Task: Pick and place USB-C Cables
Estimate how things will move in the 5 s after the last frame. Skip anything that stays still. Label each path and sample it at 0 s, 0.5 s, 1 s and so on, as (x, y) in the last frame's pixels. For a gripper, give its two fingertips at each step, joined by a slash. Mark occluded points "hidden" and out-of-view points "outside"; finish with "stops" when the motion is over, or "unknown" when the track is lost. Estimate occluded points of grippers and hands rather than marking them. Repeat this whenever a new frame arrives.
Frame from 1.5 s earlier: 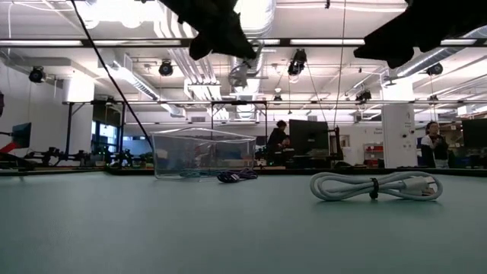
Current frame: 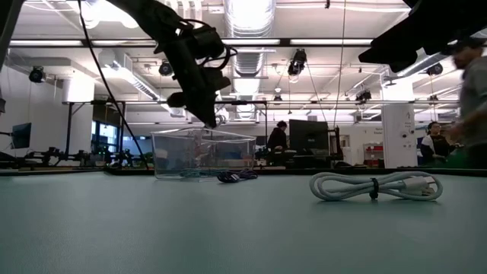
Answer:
small white coiled cable: (220, 119) (221, 136) (222, 153) (224, 166) stops
robot's left gripper: (211, 125)/(212, 125) (211, 131)/(212, 131) (210, 132)/(213, 131) (211, 127)/(217, 126) (219, 80)/(225, 77) (233, 21)/(238, 12) (245, 2)/outside (248, 3)/outside (252, 5)/outside (255, 6)/outside (249, 24)/(256, 11)
robot's right gripper: (369, 44)/(359, 57) (369, 44)/(359, 57) (369, 45)/(359, 57) (369, 45)/(359, 57) (369, 45)/(359, 58) (369, 47)/(359, 60) (369, 70)/(354, 80) (361, 100)/(341, 105) (344, 109)/(323, 109) (337, 96)/(317, 95) (380, 121)/(354, 127)

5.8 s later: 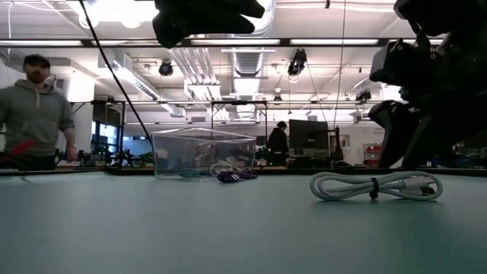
white cable with black strap: (376, 186) (376, 186) (376, 186) (376, 186) (376, 186) (368, 172) (350, 115) (333, 53) (331, 17) (334, 5) (320, 4)
robot's left gripper: (250, 27)/(257, 15) (250, 28)/(257, 15) (250, 27)/(257, 16) (250, 26)/(256, 17) (252, 12)/(257, 4) outside outside outside outside outside outside
robot's right gripper: (396, 169)/(377, 170) (390, 169)/(372, 169) (382, 129)/(361, 138) (378, 109)/(361, 118) (366, 207)/(353, 200) (351, 201)/(350, 201) (328, 124)/(327, 124) (306, 51)/(305, 53) (293, 1)/(292, 3) outside outside

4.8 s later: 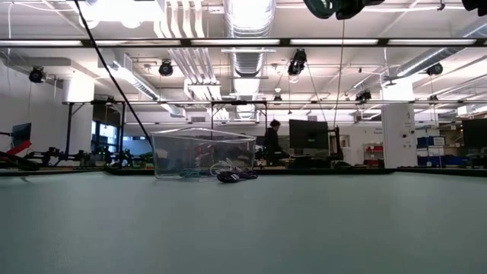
white cable with black strap: (321, 3) (318, 5) (305, 13) (271, 53) (262, 78) (248, 99) (229, 92) (212, 92) (199, 109) (199, 126) (203, 139)
robot's left gripper: outside outside outside (252, 32)/(253, 31) (250, 56)/(251, 56) (242, 79)/(242, 79) (228, 63)/(228, 63) (208, 77)/(209, 77) (203, 84)/(203, 84) (201, 107)/(201, 107) (206, 120)/(207, 120)
robot's right gripper: outside outside outside/(277, 1) (303, 0)/(302, 14) (302, 22)/(298, 33) (312, 34)/(309, 43) (323, 22)/(319, 32) (322, 14)/(319, 22) (319, 19)/(317, 26) stops

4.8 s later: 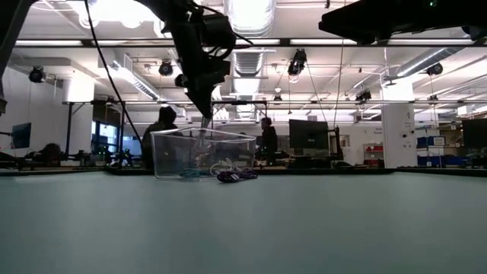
white cable with black strap: (202, 135) (204, 145) (204, 146) (203, 147) (203, 148) (205, 158) (214, 165) stops
robot's left gripper: (206, 116)/(206, 116) (208, 123)/(208, 123) (209, 122)/(209, 123) (208, 124)/(209, 124) (209, 127)/(210, 127) (208, 127)/(210, 128) (209, 123)/(213, 125) (223, 104)/(228, 104) (233, 92)/(238, 90) (231, 107)/(237, 105) (242, 114)/(251, 110)

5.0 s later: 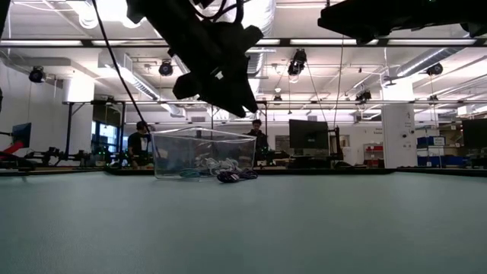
robot's left gripper: (242, 114)/(251, 110) (238, 136)/(248, 134) (235, 148)/(246, 148) (234, 157)/(243, 157) (238, 134)/(245, 133) (226, 41)/(229, 38) (190, 32)/(192, 28) (169, 30)/(170, 25) (160, 29)/(161, 24) stops
robot's right gripper: (318, 15)/(316, 22) (318, 15)/(316, 22) (318, 15)/(316, 22) (318, 15)/(316, 23) (318, 21)/(316, 28) (303, 33)/(303, 42) (264, 75)/(269, 83) (227, 109)/(236, 110) (219, 141)/(229, 139) (222, 150)/(232, 147) (217, 173)/(227, 168)

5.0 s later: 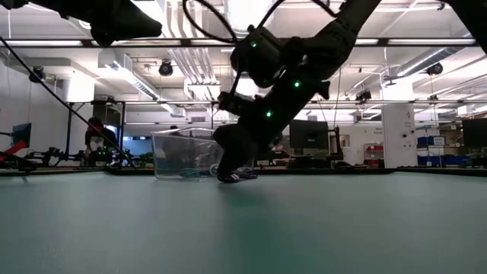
dark purple coiled cable: (237, 176) (238, 176) (238, 176) (239, 176) (240, 176) (241, 176) (257, 176) (282, 177) (302, 177) stops
robot's right gripper: (217, 173)/(227, 168) (220, 176)/(231, 170) (219, 176)/(230, 171) (219, 177)/(230, 172) (224, 178)/(226, 177) (229, 181)/(229, 181) (264, 181)/(264, 181) (299, 178)/(299, 178) (300, 181)/(303, 177) (299, 153)/(311, 151) (280, 163)/(294, 161)

